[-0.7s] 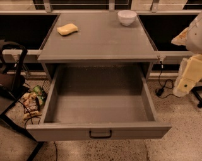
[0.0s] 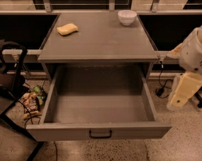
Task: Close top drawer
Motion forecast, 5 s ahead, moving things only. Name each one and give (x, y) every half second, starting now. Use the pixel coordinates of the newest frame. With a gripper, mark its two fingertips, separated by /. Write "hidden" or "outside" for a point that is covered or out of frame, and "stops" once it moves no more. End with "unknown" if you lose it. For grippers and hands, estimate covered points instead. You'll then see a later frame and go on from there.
grey top drawer: (99, 104) (99, 104) (99, 104) (99, 104) (99, 104) (99, 104) (99, 104) (100, 100) (100, 96) (99, 91) (99, 88)
white robot gripper with yellow fingers: (167, 54)/(167, 56) (160, 91)/(160, 94) (152, 128)/(152, 131) (146, 156)/(146, 159) (140, 155)/(140, 157) (134, 150)/(134, 152) (131, 146)/(132, 149) (127, 139)/(127, 141) (123, 130)/(124, 133) (120, 120)/(121, 122) (119, 111)/(119, 113)

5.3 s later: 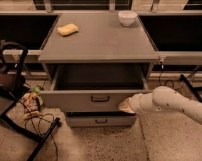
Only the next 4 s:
grey top drawer: (99, 87) (99, 83) (99, 81) (99, 80) (99, 80) (99, 79) stops
white robot gripper with yellow fingers: (119, 106)/(119, 108) (117, 100)/(118, 102) (116, 94)/(117, 96) (116, 93)/(116, 95) (116, 93)/(116, 95) (119, 86)/(116, 106) (119, 86)/(116, 108) (118, 90)/(116, 105) (119, 99)/(119, 102)

